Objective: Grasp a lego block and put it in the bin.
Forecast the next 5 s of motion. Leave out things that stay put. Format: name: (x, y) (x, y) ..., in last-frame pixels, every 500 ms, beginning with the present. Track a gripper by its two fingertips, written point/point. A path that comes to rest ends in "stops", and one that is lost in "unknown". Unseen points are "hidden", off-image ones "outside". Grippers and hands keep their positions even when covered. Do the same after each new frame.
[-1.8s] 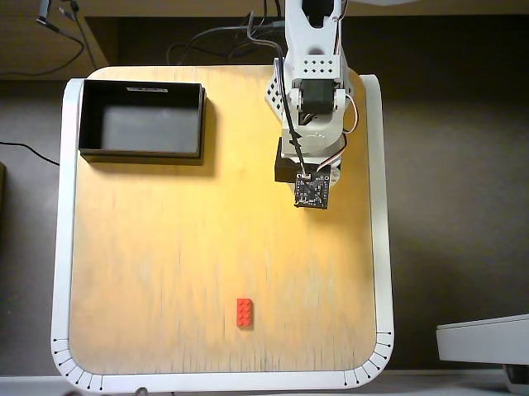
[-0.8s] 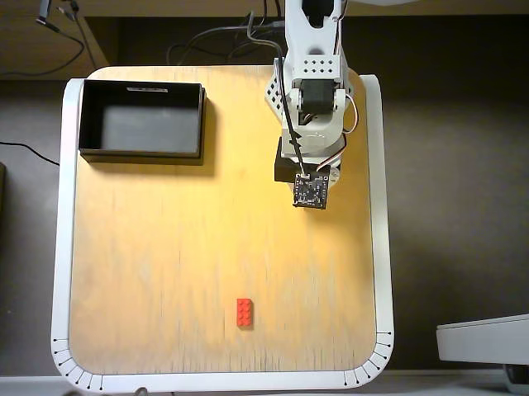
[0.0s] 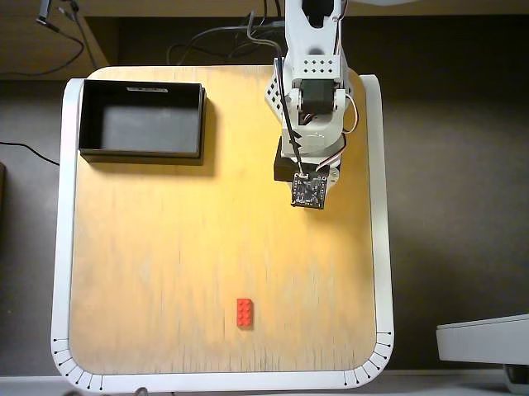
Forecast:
gripper: (339, 278)/(339, 278) (344, 278)/(344, 278) (328, 277)/(327, 278) (270, 323)/(269, 322) outside/(205, 394) outside outside outside outside outside outside

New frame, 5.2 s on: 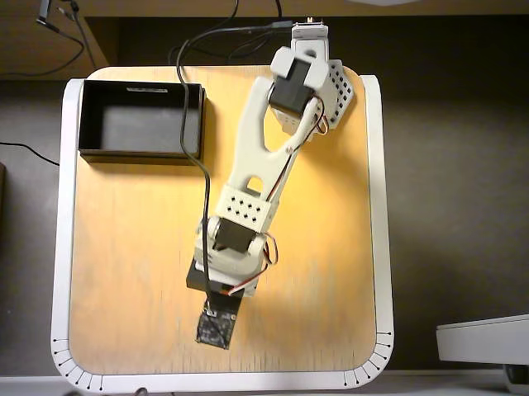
red lego block: hidden (181, 231) (139, 143) (123, 109) (133, 116) (141, 136) hidden (143, 140) stops
gripper: outside (94, 331)/(97, 329) outside outside (5, 119)/(10, 122) (1, 113)/(20, 123) (10, 156)/(22, 159) (183, 213)/(182, 214) (354, 220)/(354, 220) (370, 256)/(370, 256) (365, 272)/(365, 272)

